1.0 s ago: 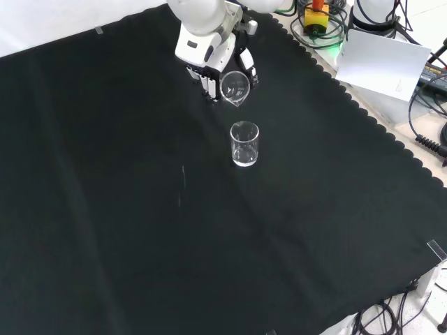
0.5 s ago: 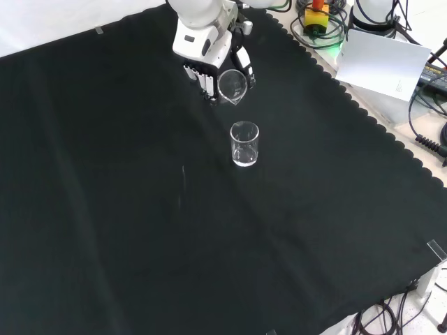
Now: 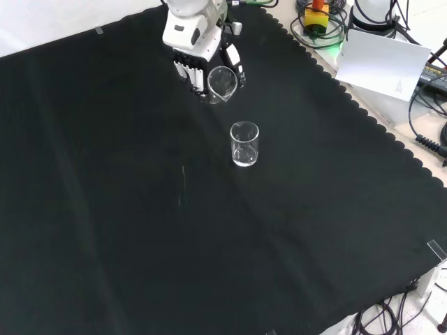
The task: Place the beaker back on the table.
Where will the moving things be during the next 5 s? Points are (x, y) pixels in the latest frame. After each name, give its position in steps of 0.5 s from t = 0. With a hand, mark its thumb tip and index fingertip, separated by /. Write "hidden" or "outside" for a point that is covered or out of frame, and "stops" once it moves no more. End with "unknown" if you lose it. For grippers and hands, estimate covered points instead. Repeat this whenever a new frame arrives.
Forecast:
clear glass beaker: (219, 85) (208, 86) (198, 88) (190, 96) (184, 107) (181, 115) (179, 119) (180, 122) (180, 123) (174, 127) (173, 129)
robot hand: (241, 85)/(207, 96) (230, 86)/(196, 96) (219, 87)/(185, 96) (211, 95)/(177, 104) (205, 105)/(171, 113) (202, 113)/(169, 121) (199, 117)/(168, 125) (200, 120)/(168, 128) (200, 121)/(168, 128) (194, 124)/(161, 132) (192, 119)/(156, 127)

